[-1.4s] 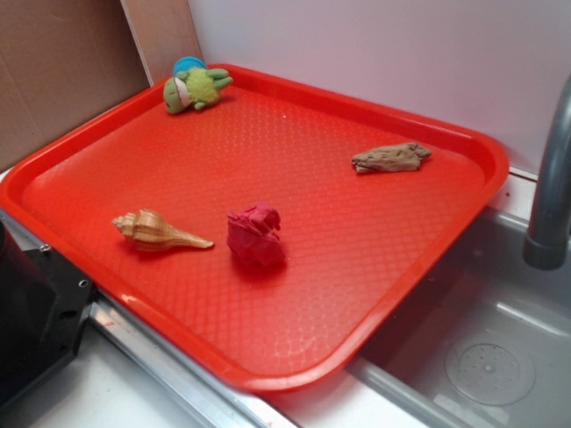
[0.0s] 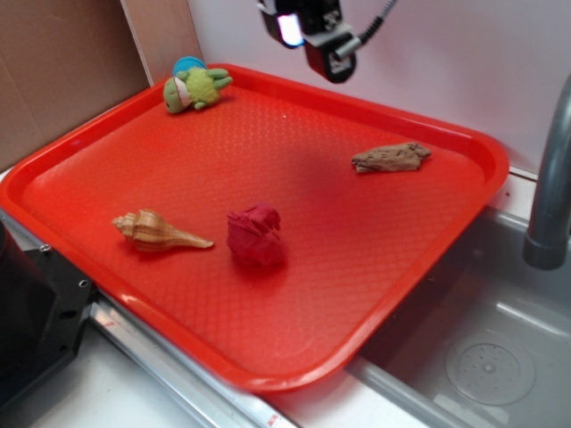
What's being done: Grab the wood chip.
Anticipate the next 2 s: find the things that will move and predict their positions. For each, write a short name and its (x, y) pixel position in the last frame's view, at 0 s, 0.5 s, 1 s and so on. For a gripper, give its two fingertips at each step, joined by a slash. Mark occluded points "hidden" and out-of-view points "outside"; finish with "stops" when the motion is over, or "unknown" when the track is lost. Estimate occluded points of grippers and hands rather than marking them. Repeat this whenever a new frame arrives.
brown wood chip: (391, 158) (391, 158) (391, 157) (393, 156) (319, 70)
robot's right gripper: (302, 48)/(339, 72) (345, 118)/(372, 150) (367, 150)/(387, 179) (374, 160)/(387, 179) (291, 79)/(307, 91)

